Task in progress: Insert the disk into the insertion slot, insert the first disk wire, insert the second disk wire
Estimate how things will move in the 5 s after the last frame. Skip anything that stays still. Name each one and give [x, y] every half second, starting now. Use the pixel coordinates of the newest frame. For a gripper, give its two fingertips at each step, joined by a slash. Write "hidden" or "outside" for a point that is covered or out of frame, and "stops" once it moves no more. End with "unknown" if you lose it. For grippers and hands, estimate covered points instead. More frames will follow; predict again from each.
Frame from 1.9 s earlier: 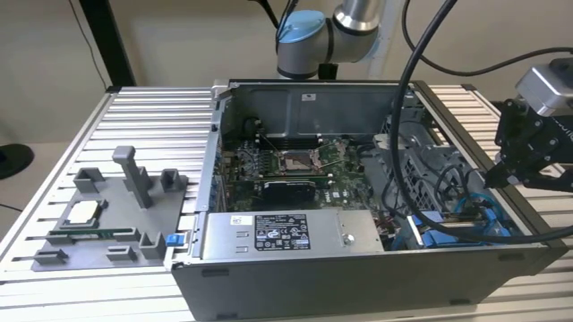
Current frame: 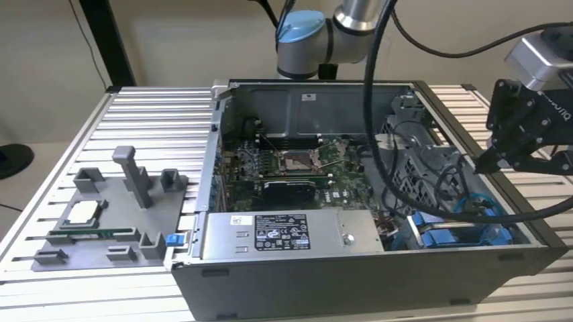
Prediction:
gripper: [485, 165]/[485, 165] [472, 166]/[472, 166] [463, 168]/[463, 168] [462, 175]/[462, 175] [461, 181]/[461, 181] [460, 187]/[460, 187] [460, 191]/[460, 191] [462, 195]/[462, 195] [464, 198]/[464, 198] [464, 201]/[464, 201] [464, 204]/[464, 204]

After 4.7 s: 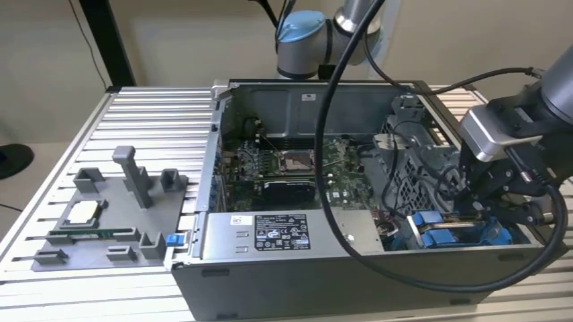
gripper: [463, 202]/[463, 202] [463, 205]/[463, 205] [462, 206]/[462, 206] [463, 207]/[463, 207] [462, 206]/[462, 206] [461, 206]/[461, 206] [461, 206]/[461, 206] [460, 209]/[460, 209] [449, 178]/[481, 234] [455, 169]/[489, 226] [463, 157]/[499, 215]

